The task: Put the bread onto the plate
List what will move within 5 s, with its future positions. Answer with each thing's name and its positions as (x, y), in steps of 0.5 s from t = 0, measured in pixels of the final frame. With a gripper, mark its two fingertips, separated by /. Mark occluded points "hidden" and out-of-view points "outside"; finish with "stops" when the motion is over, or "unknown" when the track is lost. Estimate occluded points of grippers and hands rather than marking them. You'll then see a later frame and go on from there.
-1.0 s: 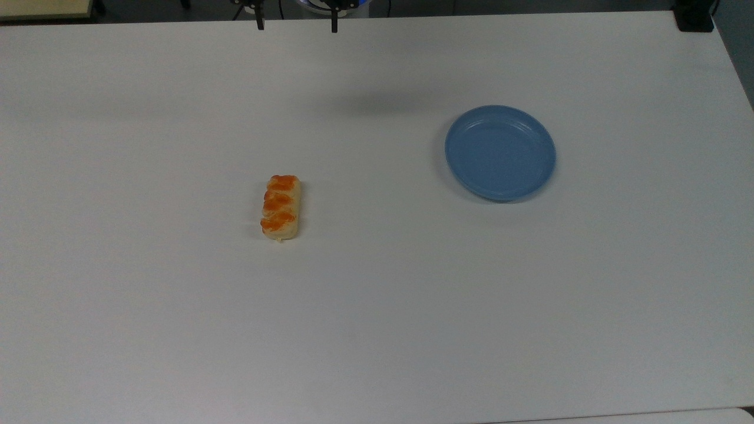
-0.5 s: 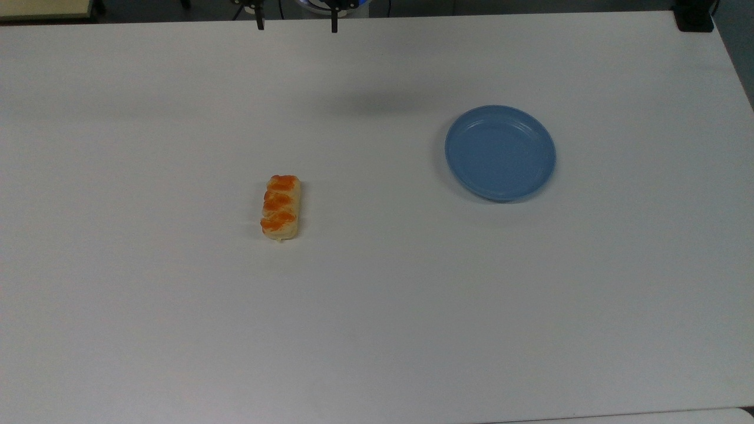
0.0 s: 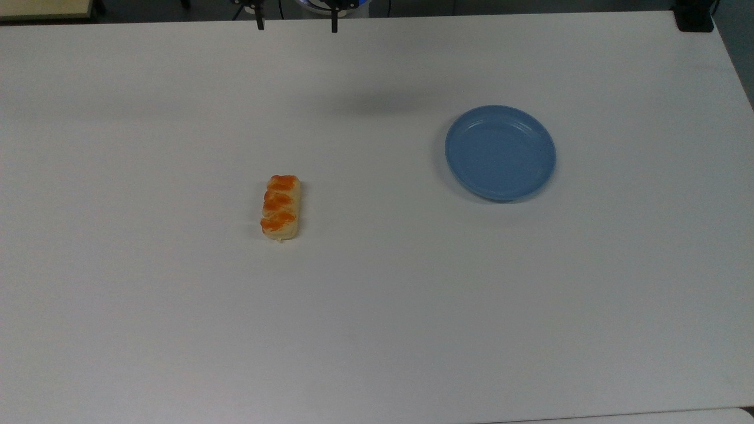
glazed bread: (280, 208) (280, 208) (280, 208) (280, 208) (280, 208) (282, 208) (283, 203) (332, 180) (452, 148) (496, 139) (498, 152)
gripper: (266, 25)/(331, 28) (266, 37)/(330, 39) (245, 103)/(307, 107) (257, 166)/(313, 168) (266, 199)/(318, 200) (270, 213)/(308, 214) (277, 215)/(298, 216) (307, 189)/(330, 190) (462, 146)/(485, 146) (493, 142)/(515, 142) (490, 162)/(515, 162)

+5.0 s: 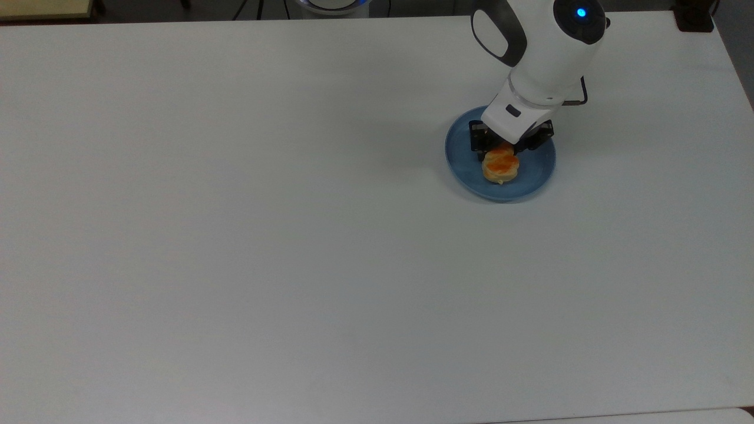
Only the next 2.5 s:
gripper: (489, 162)/(516, 162) (482, 159)/(531, 159) (467, 122)/(522, 124) (377, 39)/(441, 38) (264, 21)/(330, 24) (260, 18)/(327, 21)

